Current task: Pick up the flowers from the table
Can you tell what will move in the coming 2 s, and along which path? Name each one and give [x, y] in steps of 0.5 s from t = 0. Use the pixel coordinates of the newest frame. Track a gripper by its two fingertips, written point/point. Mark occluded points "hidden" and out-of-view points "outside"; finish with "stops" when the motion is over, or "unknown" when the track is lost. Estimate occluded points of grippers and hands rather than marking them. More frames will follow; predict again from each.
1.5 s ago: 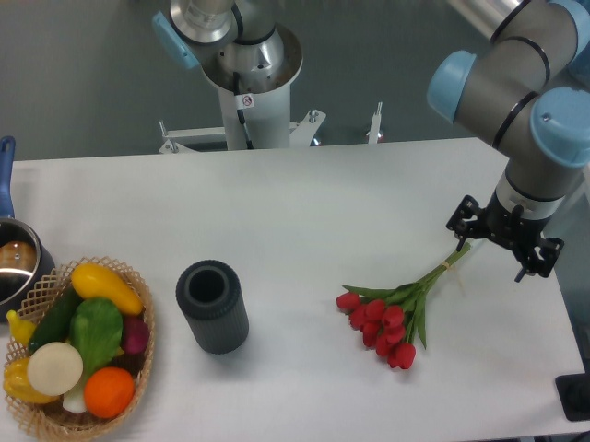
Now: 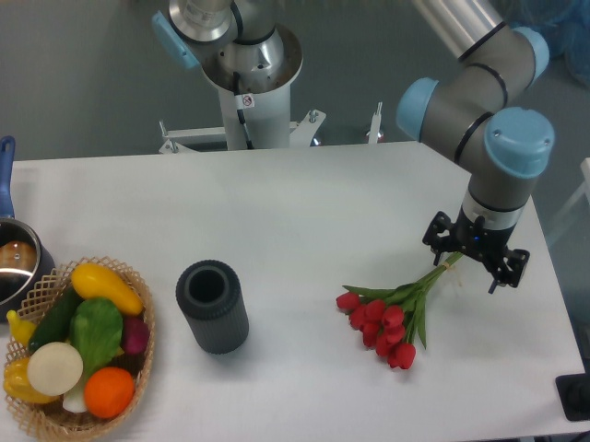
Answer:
gripper: [490, 288]/[440, 263] [448, 297]/[404, 269] [418, 297]/[377, 268] [409, 302]/[390, 289] [419, 298]/[414, 295]

